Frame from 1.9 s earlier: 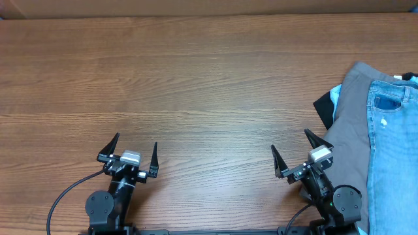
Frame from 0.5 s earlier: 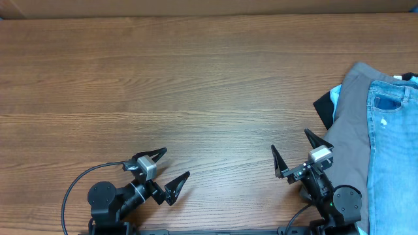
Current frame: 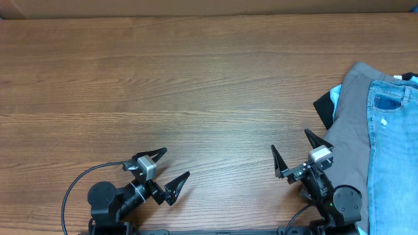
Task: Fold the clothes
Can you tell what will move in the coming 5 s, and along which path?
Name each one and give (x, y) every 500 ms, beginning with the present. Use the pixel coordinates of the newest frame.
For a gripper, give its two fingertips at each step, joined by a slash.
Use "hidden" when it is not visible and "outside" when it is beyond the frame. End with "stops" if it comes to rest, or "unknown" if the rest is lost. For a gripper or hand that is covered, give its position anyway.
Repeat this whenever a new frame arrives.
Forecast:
robot's left gripper: (165, 149)/(187, 170) (165, 149)/(187, 170) (165, 149)/(187, 170) (165, 149)/(187, 170) (165, 149)/(187, 170) (165, 149)/(187, 170) (165, 149)/(187, 170) (151, 142)/(178, 158) (115, 139)/(148, 139) (106, 134)/(141, 133) (81, 114)/(121, 106)
robot's right gripper: (272, 146)/(304, 130) (272, 146)/(304, 130) (272, 146)/(304, 130) (272, 146)/(304, 130) (272, 146)/(304, 130) (272, 146)/(304, 130) (272, 146)/(304, 130) (272, 146)/(304, 130) (273, 145)/(306, 129) (276, 143)/(308, 131) (282, 119)/(316, 112)

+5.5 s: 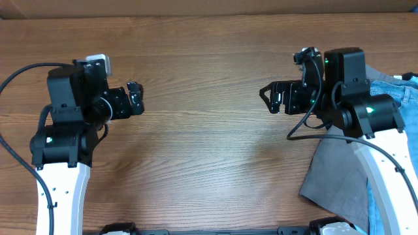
light blue jeans: (394, 157) (394, 157) (394, 157) (394, 157) (394, 157) (394, 155) (395, 152) (345, 151) (294, 150) (269, 147) (261, 142)
robot's left gripper: (105, 93)/(140, 87) (113, 93)/(146, 88) (115, 99)/(146, 90) (118, 102)/(149, 92) (124, 105)/(153, 94) (124, 106)/(153, 95) (124, 106)/(153, 96) (124, 107)/(153, 96) (42, 93)/(80, 70) outside/(46, 61) (89, 87)/(125, 76)
robot's right gripper: (260, 93)/(290, 90) (325, 56)/(352, 77) (371, 78)/(387, 100) (364, 85)/(378, 103) (367, 93)/(377, 104) (379, 96)/(380, 97) (384, 87)/(384, 87) outside (185, 7)/(205, 2) (191, 8)/(241, 2) (280, 1)/(337, 4)

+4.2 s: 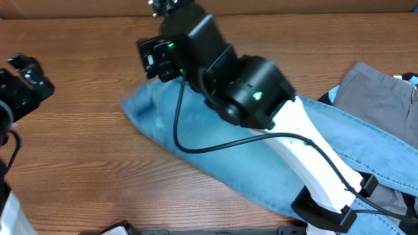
light blue jeans: (274, 150) (266, 145) (258, 140) (247, 137) (224, 144) (202, 150) (193, 153) (193, 153) (182, 151) (155, 155) (142, 158)
robot's left gripper: outside/(31, 62) (52, 70)/(93, 56) (99, 99)/(129, 89) (123, 105)/(145, 103) (128, 118)/(129, 118) (66, 162)/(66, 161) (41, 116)/(61, 98) (99, 88)/(112, 85) (99, 96)/(99, 95) (29, 132)/(30, 132) (23, 88)/(28, 84)
robot's right gripper: (144, 44)/(186, 29) outside (274, 6)/(332, 10) (282, 8)/(340, 14) (288, 7)/(346, 14) (289, 10)/(347, 17) (291, 9)/(350, 17) (291, 11)/(350, 18) (291, 11)/(350, 19) (301, 21)/(356, 33) (297, 28)/(342, 45)

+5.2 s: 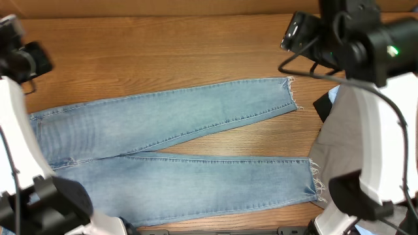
light blue jeans: (142, 158) (142, 158) (142, 158) (142, 158) (163, 146) (175, 140) (175, 140) (174, 140) (165, 130) (161, 126) (161, 126)
robot's left gripper: (41, 62)/(50, 58) (84, 76)/(109, 70) (84, 79)/(110, 73) (84, 78)/(110, 72) (84, 80)/(111, 73) (67, 93)/(98, 83) (73, 98)/(73, 98) (87, 97)/(87, 97) (80, 73)/(86, 69) (61, 85)/(67, 81) (21, 97)/(38, 86)
robot's right gripper: (288, 38)/(318, 49) (286, 65)/(305, 70) (288, 81)/(303, 85) (286, 77)/(286, 77) (309, 60)/(309, 60) (315, 55)/(324, 62) (312, 19)/(323, 24) (286, 30)/(297, 34) (275, 37)/(287, 40) (274, 42)/(287, 45) (279, 67)/(299, 72)

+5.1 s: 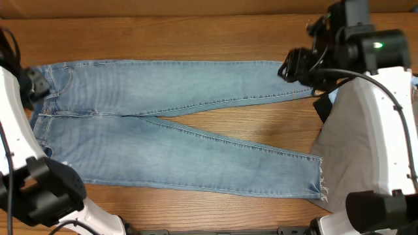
robot's left gripper: (30, 106)/(40, 100) (37, 149)/(37, 149) (37, 149)/(38, 148) (33, 159)/(35, 154) (24, 181)/(33, 160) (27, 184)/(33, 169) (30, 176)/(32, 173) (25, 183)/(31, 171) (26, 178)/(28, 174) (28, 180)/(34, 164) (15, 187)/(21, 170)
robot's right gripper: (278, 76)/(297, 81) (269, 116)/(284, 120) (269, 141)/(283, 147) (278, 154)/(292, 164) (281, 131)/(300, 142) (282, 131)/(302, 142) (284, 137)/(305, 153) (298, 137)/(317, 157) (297, 136)/(318, 158) (301, 135)/(321, 158) (301, 133)/(321, 157)

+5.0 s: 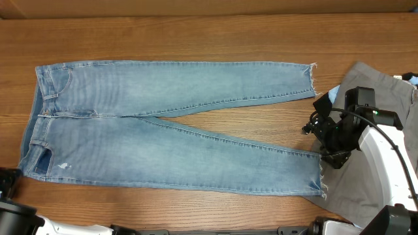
robot's left gripper: (15, 187)/(21, 170) (22, 178)/(25, 170) (24, 174)/(24, 174) (13, 169)/(13, 169) (13, 169)/(13, 169) (13, 169)/(13, 169) (13, 169)/(13, 169) (13, 169)/(13, 169) (13, 169)/(13, 169) (14, 169)/(14, 169) (20, 170)/(20, 170)
robot's right gripper: (301, 133)/(321, 157) (301, 133)/(321, 157) (302, 134)/(323, 159) (311, 161)/(326, 182) (306, 180)/(316, 195) (304, 184)/(313, 199) (300, 193)/(306, 204) (294, 187)/(298, 192) (296, 189)/(296, 189) (299, 176)/(300, 176) (318, 148)/(318, 148)

